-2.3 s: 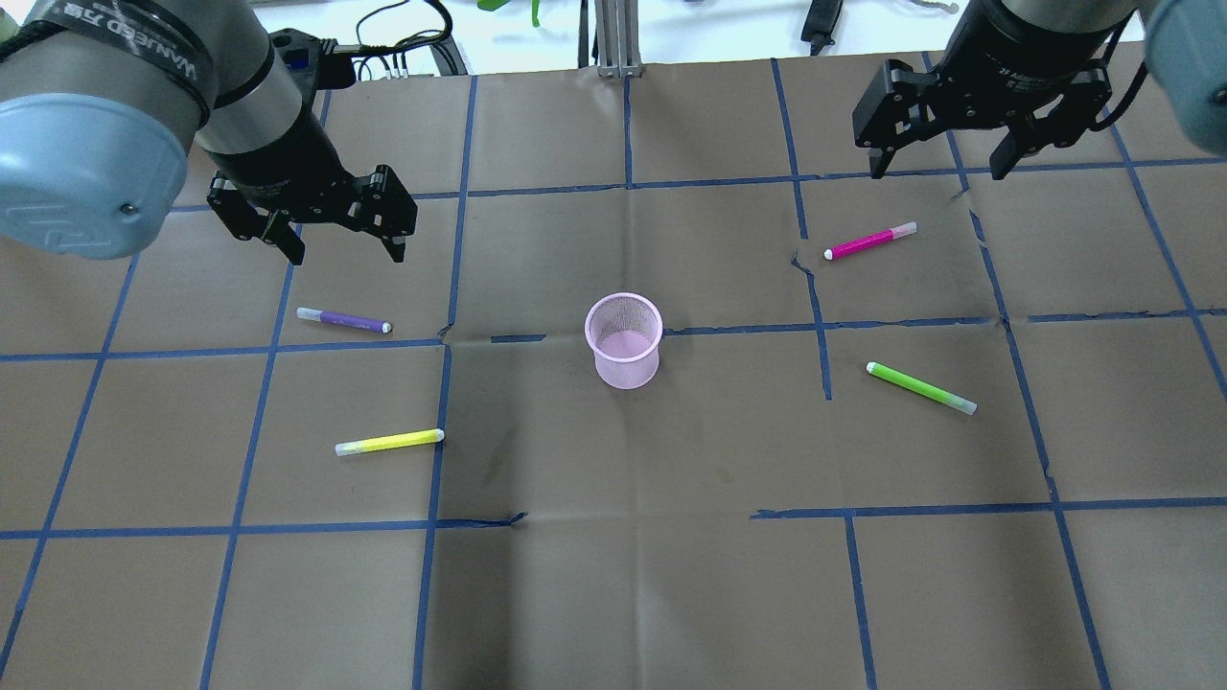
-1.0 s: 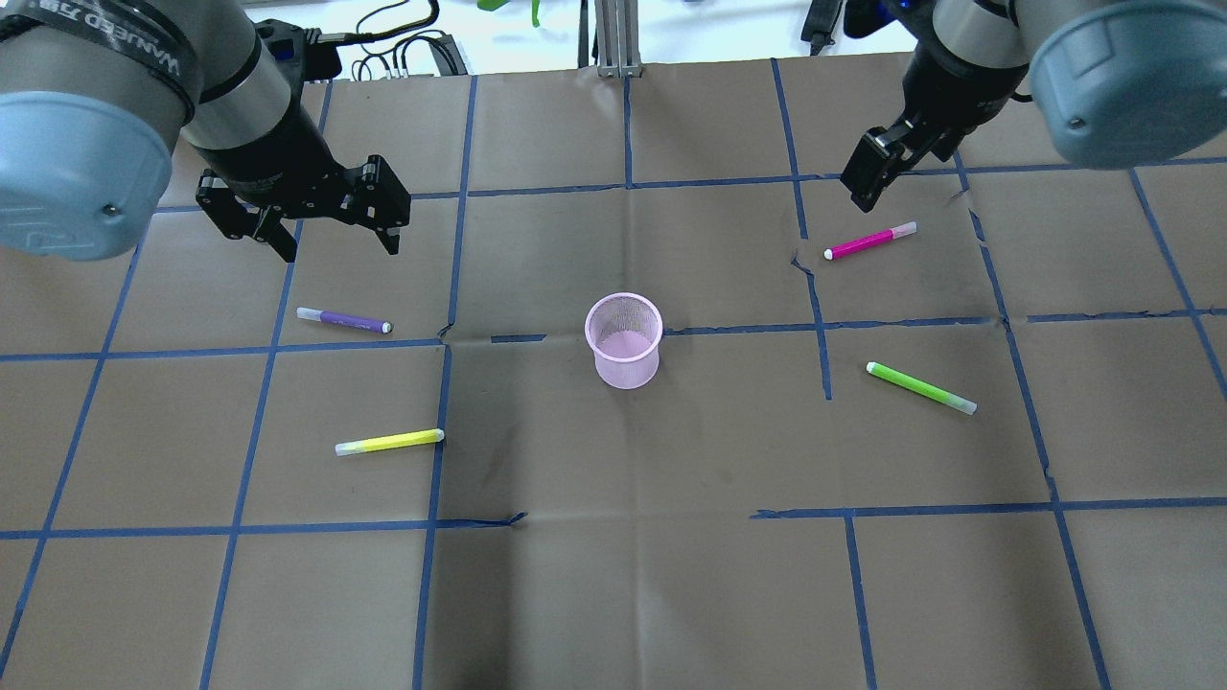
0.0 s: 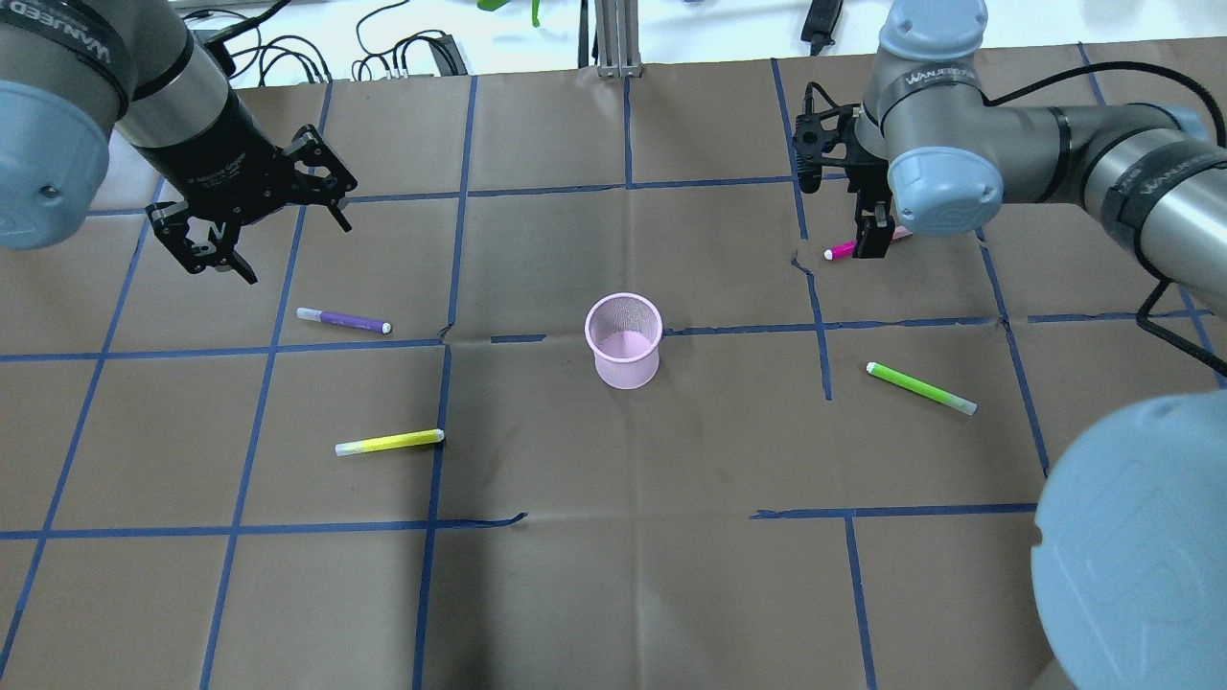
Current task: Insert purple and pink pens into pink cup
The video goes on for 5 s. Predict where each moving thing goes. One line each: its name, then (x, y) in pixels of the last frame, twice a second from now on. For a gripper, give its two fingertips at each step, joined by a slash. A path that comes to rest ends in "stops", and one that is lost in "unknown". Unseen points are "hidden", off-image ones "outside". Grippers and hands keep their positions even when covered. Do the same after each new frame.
robot's left gripper: (258, 275)/(343, 229) (227, 288)/(286, 217) (211, 296)/(249, 222) (239, 306)/(272, 240) (287, 295)/(309, 237) (334, 313)/(346, 258) (341, 337)/(352, 281) (342, 354)/(354, 298) (341, 347)/(351, 293) (341, 340)/(349, 294) (343, 332)/(348, 305)
robot's right gripper: (861, 251)/(858, 192) (861, 259)/(840, 205) (859, 268)/(831, 220) (855, 261)/(831, 218) (852, 262)/(830, 221) (847, 254)/(834, 231) stops

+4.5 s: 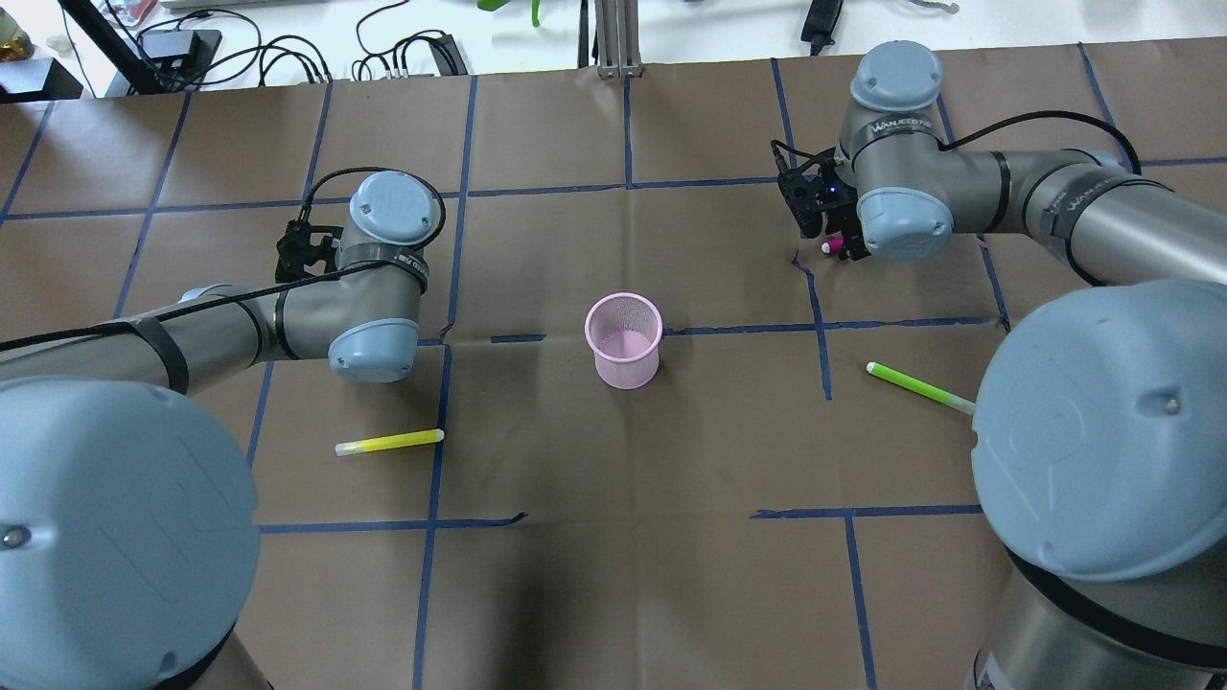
pink pen: (868, 238) (868, 238) (868, 238) (856, 206) (787, 168) (647, 158) (623, 213) (598, 269) (594, 302) (600, 319) (604, 324)
purple pen: hidden hidden hidden hidden hidden (307, 278) (310, 262) (312, 245) (317, 244) stops
robot's left gripper: (341, 340)/(349, 294) (343, 332)/(348, 305) (345, 326)/(347, 314) (343, 321)/(346, 310) (322, 299)/(324, 288) (306, 285)/(309, 272) (301, 260)/(305, 245) (316, 251)/(318, 236) (322, 254)/(324, 240) stops
robot's right gripper: (846, 253)/(834, 231) (845, 253)/(836, 235) (845, 242)/(840, 233) (832, 198)/(828, 186) (731, 167)/(731, 153) (600, 152)/(601, 137) (560, 236)/(561, 220) (564, 285)/(566, 270) (570, 303)/(572, 288) (575, 313)/(577, 300) (581, 321)/(584, 307)

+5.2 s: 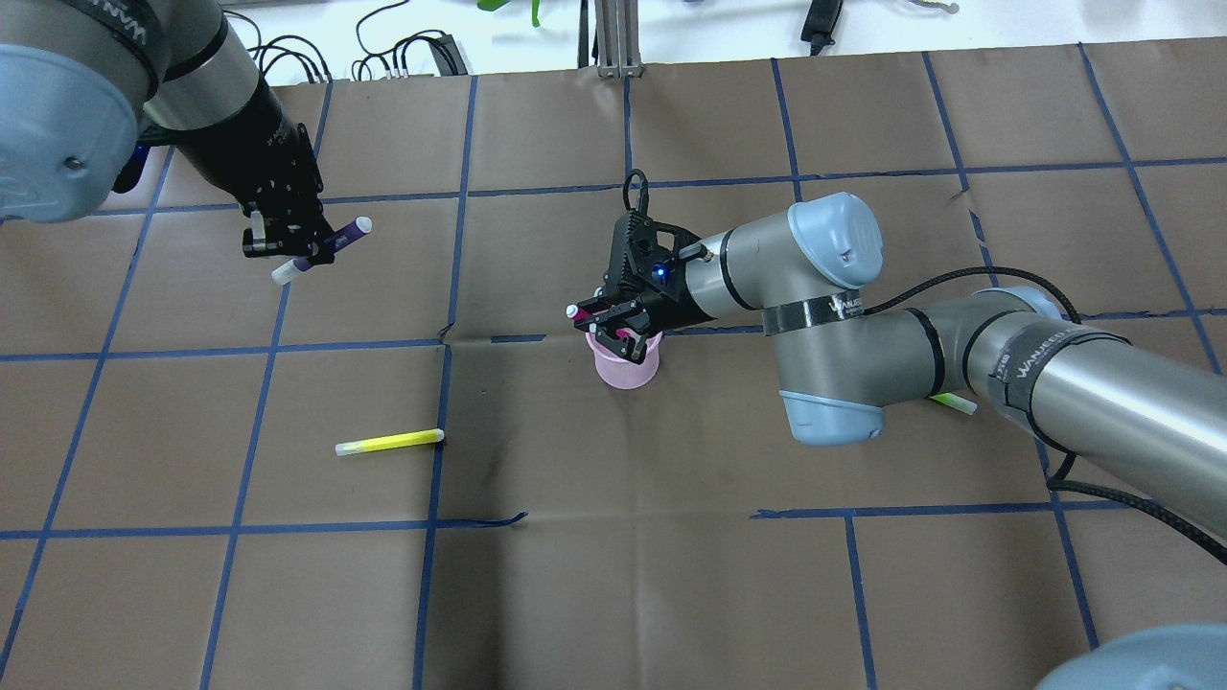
purple pen: (322, 251) (322, 252) (326, 256) (334, 257) (373, 256) (468, 255) (563, 254) (637, 262) (646, 298) (644, 315) (633, 317)
robot's left gripper: (325, 261)/(327, 247) (325, 264)/(328, 249) (329, 266)/(331, 251) (337, 267)/(339, 253) (367, 266)/(368, 252) (448, 264)/(447, 250) (553, 257)/(551, 243) (651, 267)/(649, 253) (660, 307)/(659, 293) (646, 324)/(645, 310) (634, 321)/(633, 308)
robot's right gripper: (581, 329)/(586, 299) (599, 317)/(612, 257) (650, 266)/(672, 200) (784, 227)/(826, 166) (899, 217)/(973, 172) (933, 212)/(1030, 193) (938, 205)/(1047, 212) (868, 203)/(974, 221) (863, 204)/(972, 223) (877, 212)/(989, 228) (877, 215)/(989, 231)

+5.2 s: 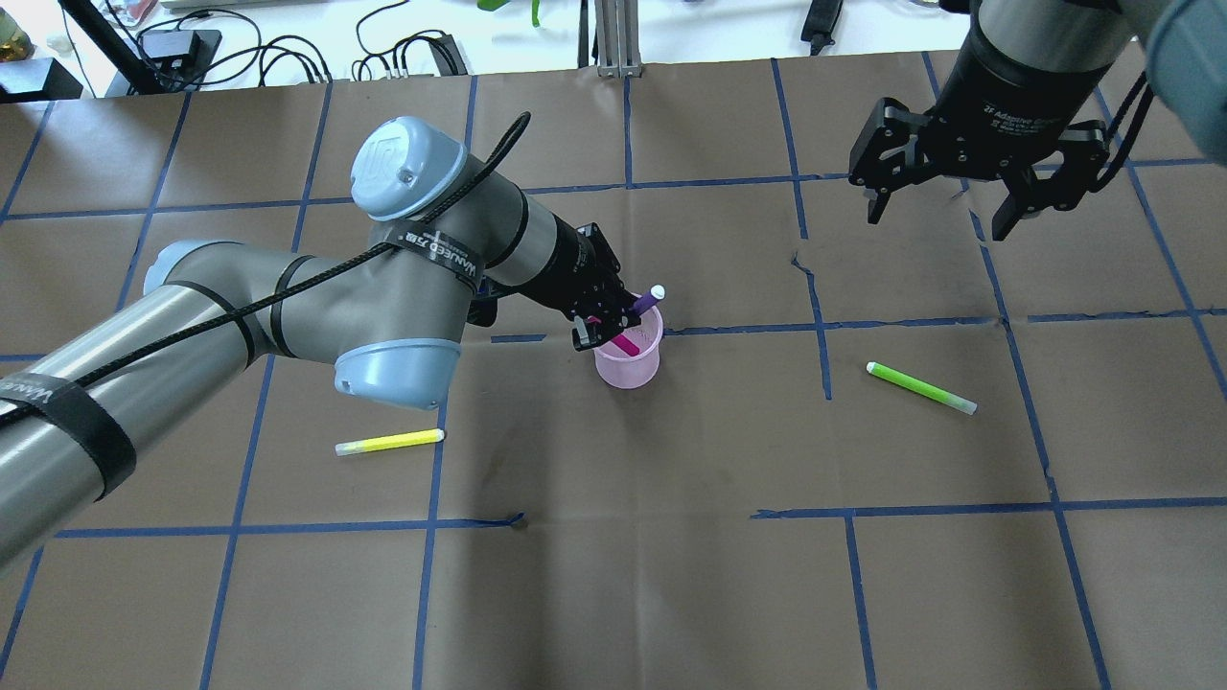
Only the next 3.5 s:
robot's left gripper: (634, 321)/(633, 307) (635, 323)/(635, 309) (634, 333)/(632, 294) (593, 310)/(593, 235) (504, 270)/(537, 196) (427, 257)/(492, 204) (324, 311)/(415, 293) (260, 303)/(359, 301)

